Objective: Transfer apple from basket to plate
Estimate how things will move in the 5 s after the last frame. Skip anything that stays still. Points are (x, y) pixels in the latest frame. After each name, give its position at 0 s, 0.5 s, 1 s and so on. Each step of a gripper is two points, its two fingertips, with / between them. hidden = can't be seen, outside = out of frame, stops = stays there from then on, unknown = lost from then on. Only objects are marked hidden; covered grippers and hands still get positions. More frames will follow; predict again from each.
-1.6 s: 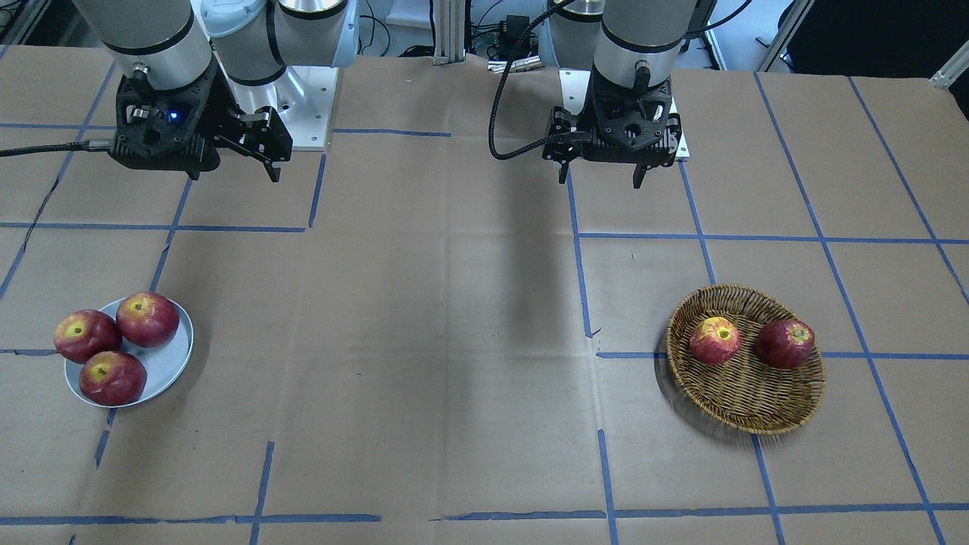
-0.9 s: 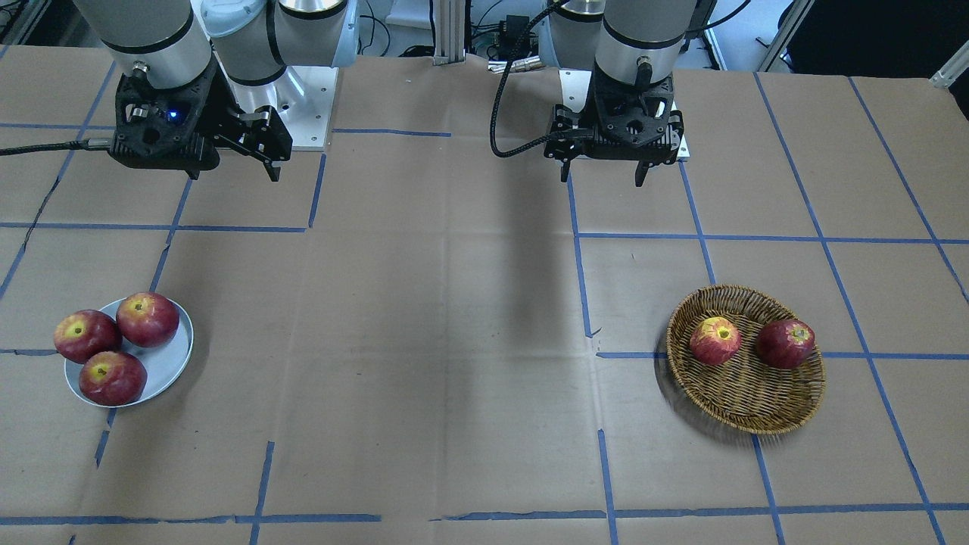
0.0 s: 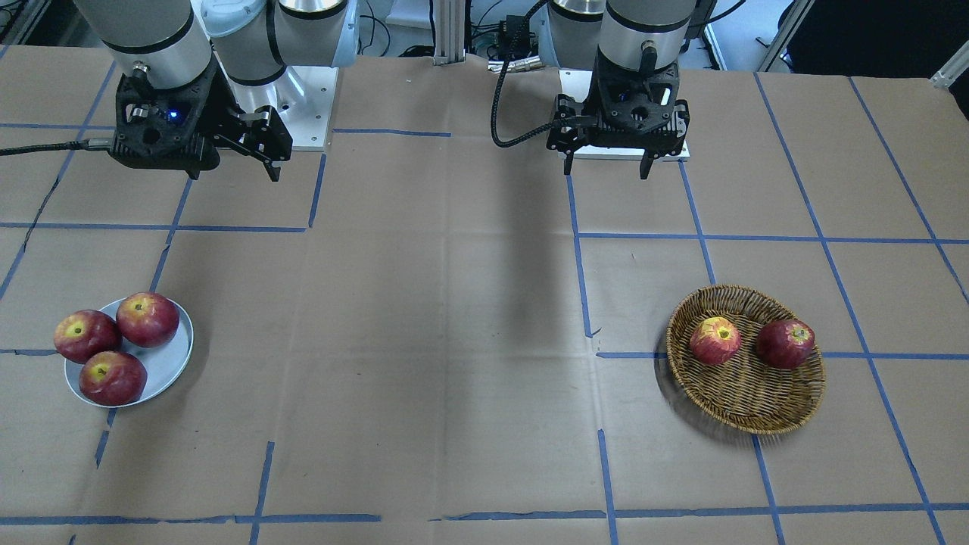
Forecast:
robot's left gripper: (639, 174)/(570, 170) (645, 168)/(574, 164) (644, 164)/(573, 160) (694, 235)/(628, 225) (743, 322)/(683, 311) (744, 348)/(687, 336) (747, 353)/(692, 341) (729, 359)/(680, 347) (726, 370)/(694, 362) (658, 385)/(624, 381) (502, 387)/(469, 385)

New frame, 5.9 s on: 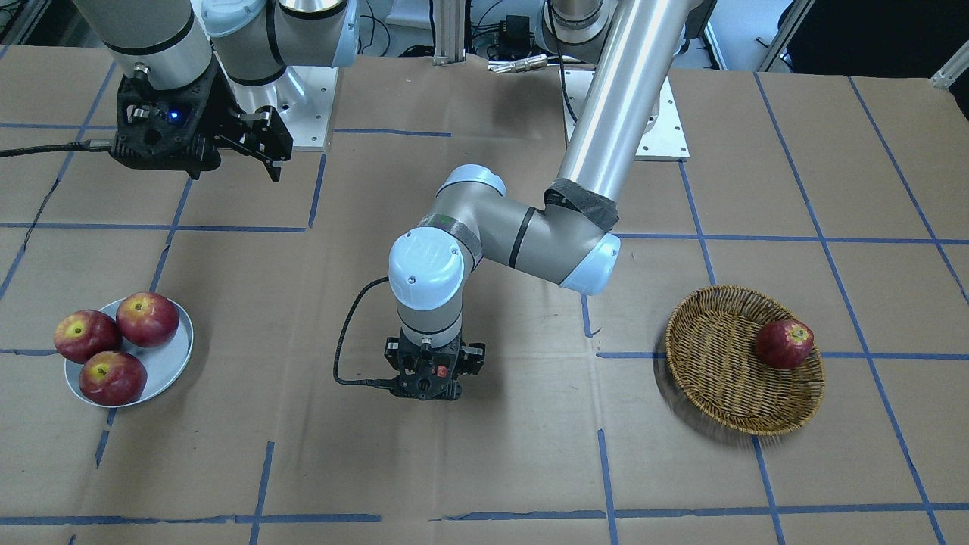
robot's left gripper: (453, 376)/(423, 374) (461, 374)/(418, 371) (518, 340)/(454, 335) (636, 214)/(562, 209) (689, 141)/(614, 131) (688, 143)/(615, 132) (701, 130)/(627, 121) (723, 137)/(648, 130) (719, 144)/(645, 137) stops
robot's right gripper: (275, 176)/(202, 175) (275, 176)/(202, 175) (275, 176)/(203, 175) (275, 177)/(202, 176) (273, 182)/(200, 180) (282, 196)/(208, 194) (357, 235)/(288, 230) (449, 287)/(386, 281) (484, 321)/(426, 316) (475, 349)/(420, 345) (472, 366)/(417, 362)

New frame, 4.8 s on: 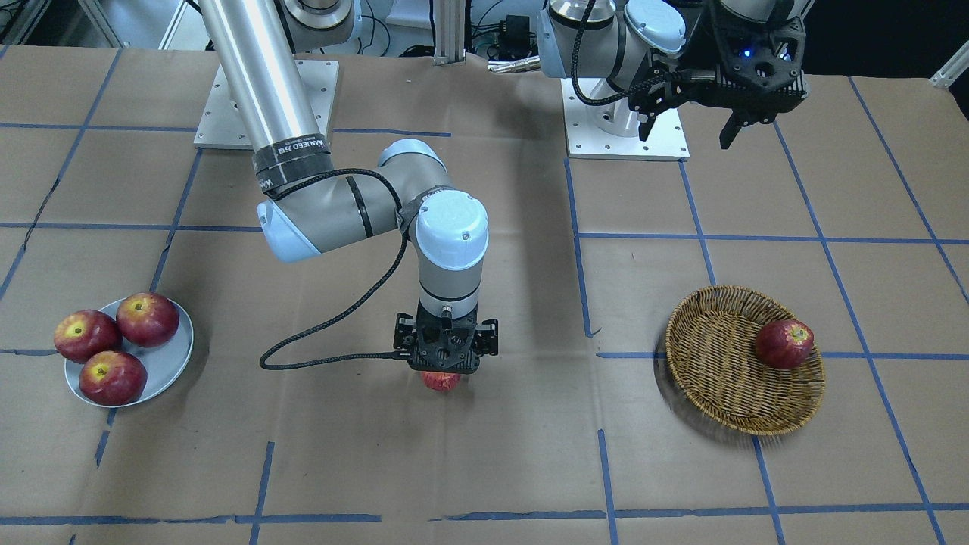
red-yellow apple: (441, 366) (438, 368) (435, 370) (342, 348) (207, 315) (126, 303) (76, 304) (78, 309) (86, 314) (94, 321) (102, 327)
robot's right gripper: (473, 357)/(418, 354) (471, 369)/(417, 366) (458, 377)/(424, 375) (407, 352)/(371, 349) (246, 312)/(203, 313) (127, 297)/(84, 303) (104, 305)/(64, 313) (114, 314)/(76, 322) (121, 318)/(85, 325) (125, 314)/(66, 326) (115, 315)/(45, 328)

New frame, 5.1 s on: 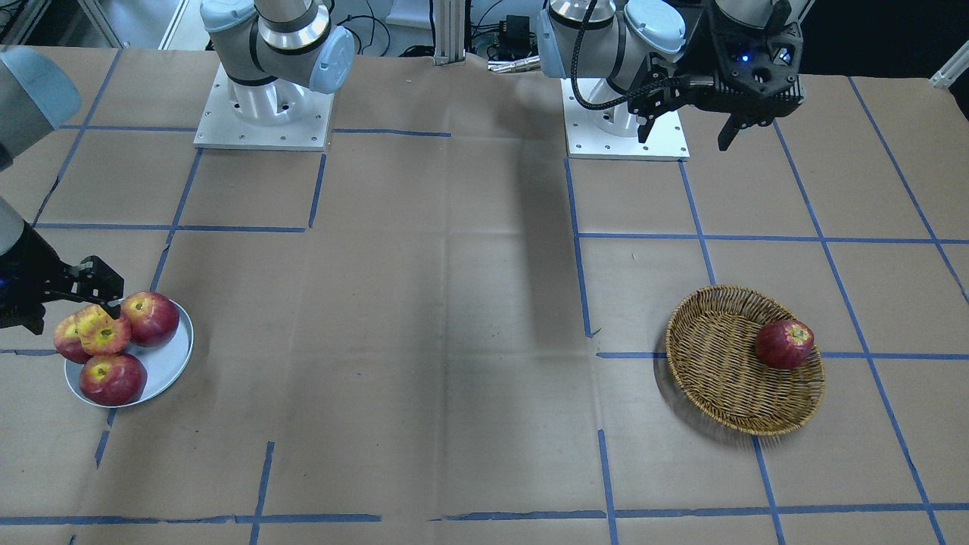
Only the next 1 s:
robot's right gripper: (117, 315)/(46, 329) (156, 292)/(77, 305) (251, 240)/(174, 244)

